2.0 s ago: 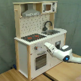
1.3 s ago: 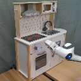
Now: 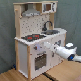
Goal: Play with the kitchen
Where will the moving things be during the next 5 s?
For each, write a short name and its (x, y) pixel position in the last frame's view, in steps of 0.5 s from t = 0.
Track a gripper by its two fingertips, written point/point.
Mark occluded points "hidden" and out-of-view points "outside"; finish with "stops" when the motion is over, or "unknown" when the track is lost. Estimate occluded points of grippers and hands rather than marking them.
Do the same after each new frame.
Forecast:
gripper: (44, 43)/(49, 44) (43, 45)/(48, 46) (41, 48)/(46, 47) (39, 49)/(44, 47) (37, 49)/(42, 46) (35, 49)/(40, 46) (33, 50)/(38, 47) (34, 48)/(36, 47) (35, 47)/(35, 47) stops

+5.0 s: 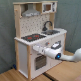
gripper: (36, 47)/(36, 47) (36, 47)/(36, 47) (36, 47)/(36, 47) (36, 47)/(36, 47) (36, 48)/(36, 48) (35, 47)/(36, 50) (34, 50)/(37, 55) (35, 52)/(38, 56) (37, 53)/(40, 57) (40, 54)/(43, 57) (43, 54)/(46, 58)

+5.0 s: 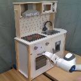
gripper: (43, 54)/(46, 58) (46, 54)/(48, 59) (47, 54)/(49, 59) (49, 53)/(50, 59) (50, 52)/(50, 58) (51, 51)/(51, 57) (50, 50)/(49, 56) (48, 50)/(48, 56) (46, 49)/(47, 56) (45, 49)/(45, 55) (45, 52)/(45, 52)

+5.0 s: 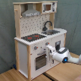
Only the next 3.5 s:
white oven door with window: (41, 62) (42, 63) (43, 64) (44, 64) (44, 65) (44, 66) stops
gripper: (45, 52)/(45, 52) (46, 53)/(46, 53) (47, 54)/(47, 54) (48, 55)/(48, 55) (48, 56)/(48, 56) (49, 56)/(49, 56) (49, 53)/(49, 59) (51, 53)/(50, 59)

